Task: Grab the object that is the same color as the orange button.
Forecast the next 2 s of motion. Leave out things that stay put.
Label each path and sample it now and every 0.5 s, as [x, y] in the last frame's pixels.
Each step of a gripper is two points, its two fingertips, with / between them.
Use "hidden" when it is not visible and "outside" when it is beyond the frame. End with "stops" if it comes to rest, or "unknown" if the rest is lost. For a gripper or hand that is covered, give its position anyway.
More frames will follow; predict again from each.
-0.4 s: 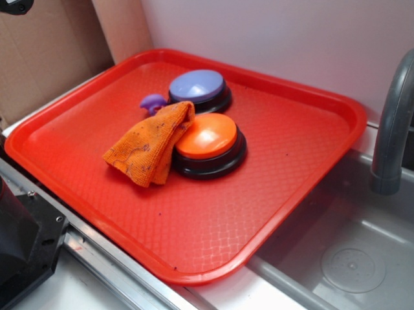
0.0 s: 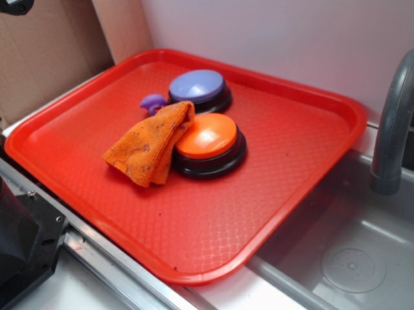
robot's right gripper: outside/[11, 18] [45, 70]/[90, 78] [112, 131]/[156, 141] [137, 158]/[178, 171] [142, 162]/[168, 169]

